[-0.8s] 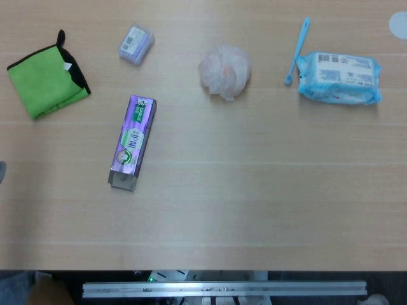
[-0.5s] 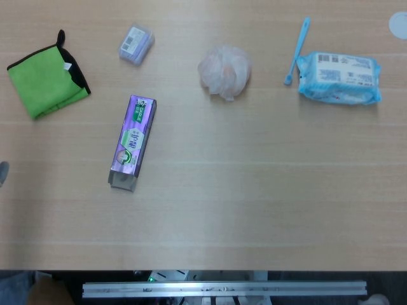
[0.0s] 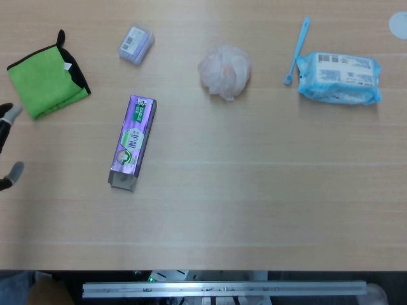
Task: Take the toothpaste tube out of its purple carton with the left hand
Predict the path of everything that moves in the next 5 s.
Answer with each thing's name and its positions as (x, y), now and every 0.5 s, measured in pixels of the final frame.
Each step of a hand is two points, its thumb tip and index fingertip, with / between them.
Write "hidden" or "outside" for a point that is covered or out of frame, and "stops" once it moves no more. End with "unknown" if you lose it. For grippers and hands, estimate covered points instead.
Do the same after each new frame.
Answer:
purple toothpaste carton: (133, 142) (133, 142) (133, 142) (133, 142) (133, 142) (140, 142) (145, 131) (146, 128) (146, 128) (142, 127) (136, 124)
five-fingered robot hand: (21, 163)/(20, 108) (58, 163)/(81, 119) (95, 166)/(131, 132) (116, 159)/(156, 136) (113, 154)/(152, 133) (131, 160)/(169, 139) (148, 147)/(182, 122) (126, 130)/(151, 100) (125, 129)/(148, 101) (122, 129)/(141, 103) (119, 128)/(137, 106)

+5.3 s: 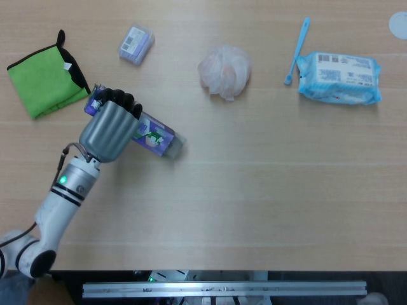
purple toothpaste carton: (133, 122) (144, 120) (140, 114) (117, 106) (114, 106) (109, 102) (101, 94) (114, 90) (123, 100) (148, 138) (168, 158)
toothpaste tube with white cap: hidden hidden hidden hidden hidden hidden (128, 105) (168, 117) (201, 128) stops
five-fingered robot hand: (118, 127)/(139, 110) (127, 125)/(154, 112) (116, 122)/(156, 110) (96, 115)/(135, 100) (91, 114)/(132, 99) (87, 109)/(127, 93) (85, 107)/(124, 91) (95, 102)/(130, 83) (105, 110)/(135, 89) (125, 143)/(150, 119) (138, 161)/(161, 127)

